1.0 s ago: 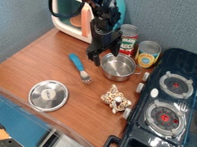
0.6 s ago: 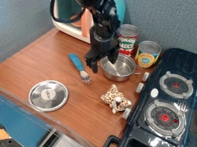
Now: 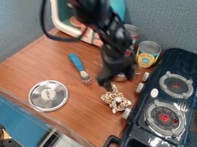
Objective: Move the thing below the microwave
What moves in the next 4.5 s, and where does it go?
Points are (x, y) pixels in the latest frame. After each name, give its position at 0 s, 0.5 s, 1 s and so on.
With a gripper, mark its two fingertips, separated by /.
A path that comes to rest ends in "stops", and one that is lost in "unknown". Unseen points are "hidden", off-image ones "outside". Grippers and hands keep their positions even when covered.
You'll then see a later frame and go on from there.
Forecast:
leopard-print plush toy: (116, 99) (122, 100) (121, 100) (120, 100) (107, 91) (91, 80) (68, 56) (47, 34) (37, 35) (38, 37)
black robot gripper: (109, 91)/(131, 80) (118, 106)/(139, 99) (118, 106)/(136, 99) (118, 106)/(133, 98) (105, 97)/(119, 88) (89, 85)/(103, 75) (67, 60)/(78, 52) (46, 38)/(54, 31) (37, 38)/(43, 31) (38, 42)/(46, 33)

